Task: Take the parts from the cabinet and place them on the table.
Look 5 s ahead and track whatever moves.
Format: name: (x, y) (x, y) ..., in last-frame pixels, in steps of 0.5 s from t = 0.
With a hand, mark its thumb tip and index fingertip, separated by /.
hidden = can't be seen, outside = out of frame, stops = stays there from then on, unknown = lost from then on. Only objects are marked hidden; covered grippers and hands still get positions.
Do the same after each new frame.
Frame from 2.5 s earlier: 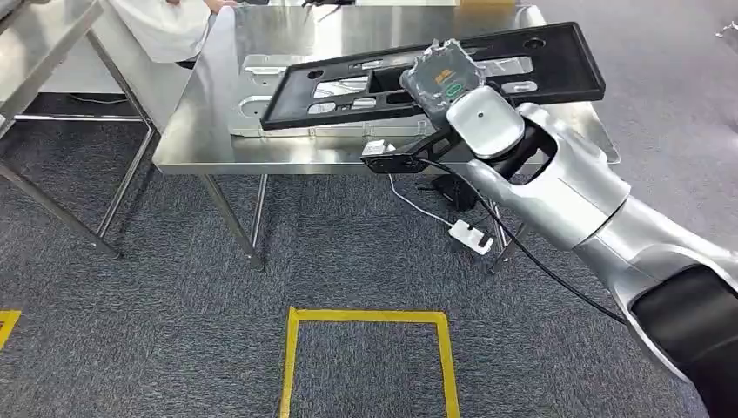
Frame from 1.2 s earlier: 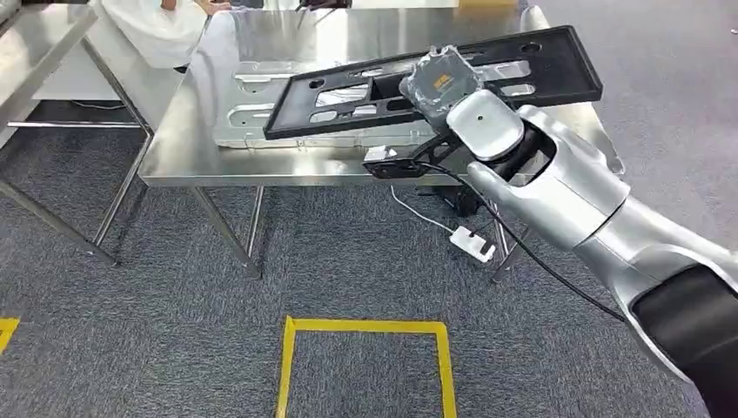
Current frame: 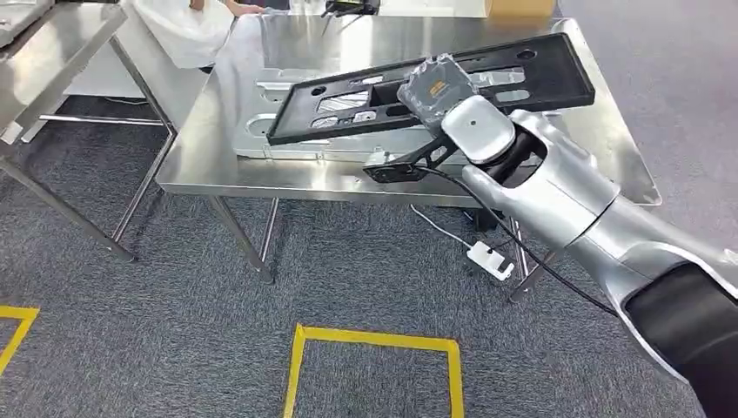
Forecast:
black plastic panel: (434, 90) (467, 81) (537, 60) (540, 73) (527, 82) (488, 84) (470, 91) (464, 101) (465, 106) (474, 106) (475, 111)
right robot hand: (412, 113)/(405, 85) (439, 103)/(432, 77) (497, 79)/(491, 52) (501, 92)/(495, 66) (491, 102)/(484, 76) (459, 107)/(452, 80) (443, 114)/(437, 88) (439, 122)/(433, 97) (439, 127)/(433, 103) (447, 127)/(442, 103) (449, 132)/(443, 107)

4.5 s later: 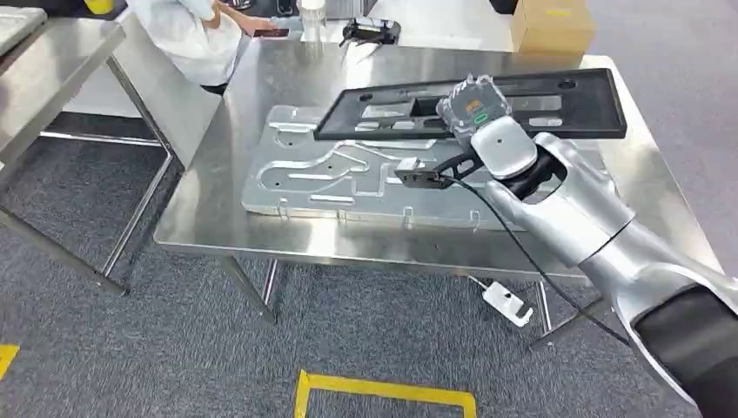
black plastic panel: (474, 106) (475, 111) (480, 114) (475, 118) (474, 130) (470, 148) (463, 162) (455, 175) (442, 189) (426, 201) (421, 199)
right robot hand: (447, 127)/(442, 103) (449, 132)/(443, 107) (453, 135)/(446, 111) (449, 137)/(443, 114) (450, 150)/(444, 127) (449, 167)/(444, 145) (445, 181)/(441, 159) (440, 193)/(435, 171) (435, 206)/(428, 180) (428, 219)/(420, 182) (420, 227)/(417, 172)

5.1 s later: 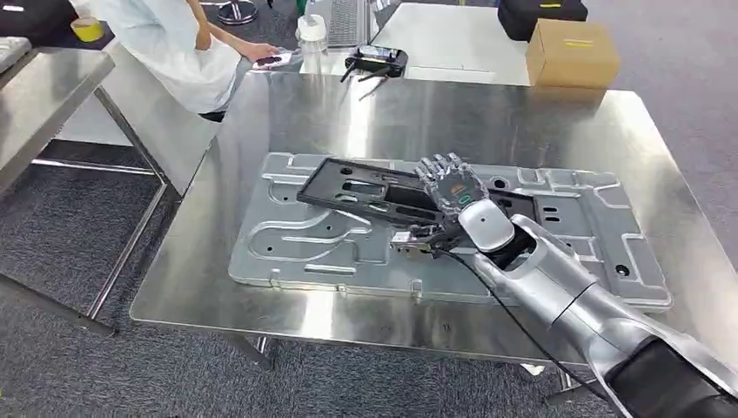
black plastic panel: (420, 199) (432, 184) (426, 154) (426, 133) (426, 110) (422, 87) (421, 61) (423, 42) (412, 28) (407, 19) (405, 11)
right robot hand: (419, 229)/(416, 170) (415, 227)/(413, 167) (417, 227)/(422, 167) (418, 230)/(423, 169) (419, 226)/(423, 164) (429, 219)/(436, 157) (440, 217)/(448, 156) stops

